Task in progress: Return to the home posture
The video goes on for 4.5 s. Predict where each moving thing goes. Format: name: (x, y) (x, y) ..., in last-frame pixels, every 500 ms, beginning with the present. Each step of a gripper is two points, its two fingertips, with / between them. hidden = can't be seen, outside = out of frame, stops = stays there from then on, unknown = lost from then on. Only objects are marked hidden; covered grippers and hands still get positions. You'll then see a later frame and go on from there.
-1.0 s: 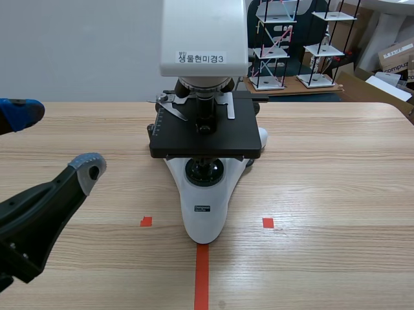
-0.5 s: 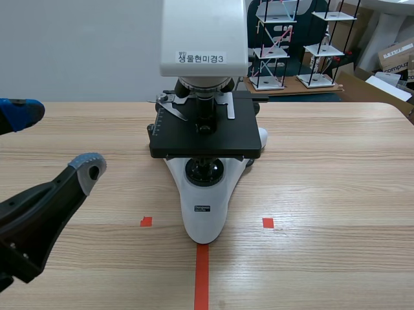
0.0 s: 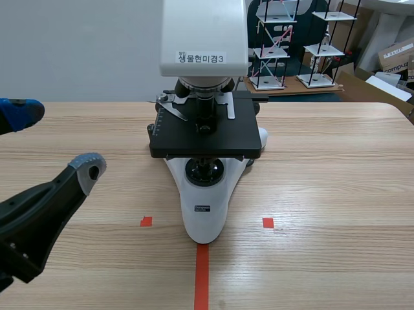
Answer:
robot's right gripper: outside (356, 6)/outside (353, 133)/(410, 95) (360, 177)/outside (358, 179)/outside (361, 173)/outside stops

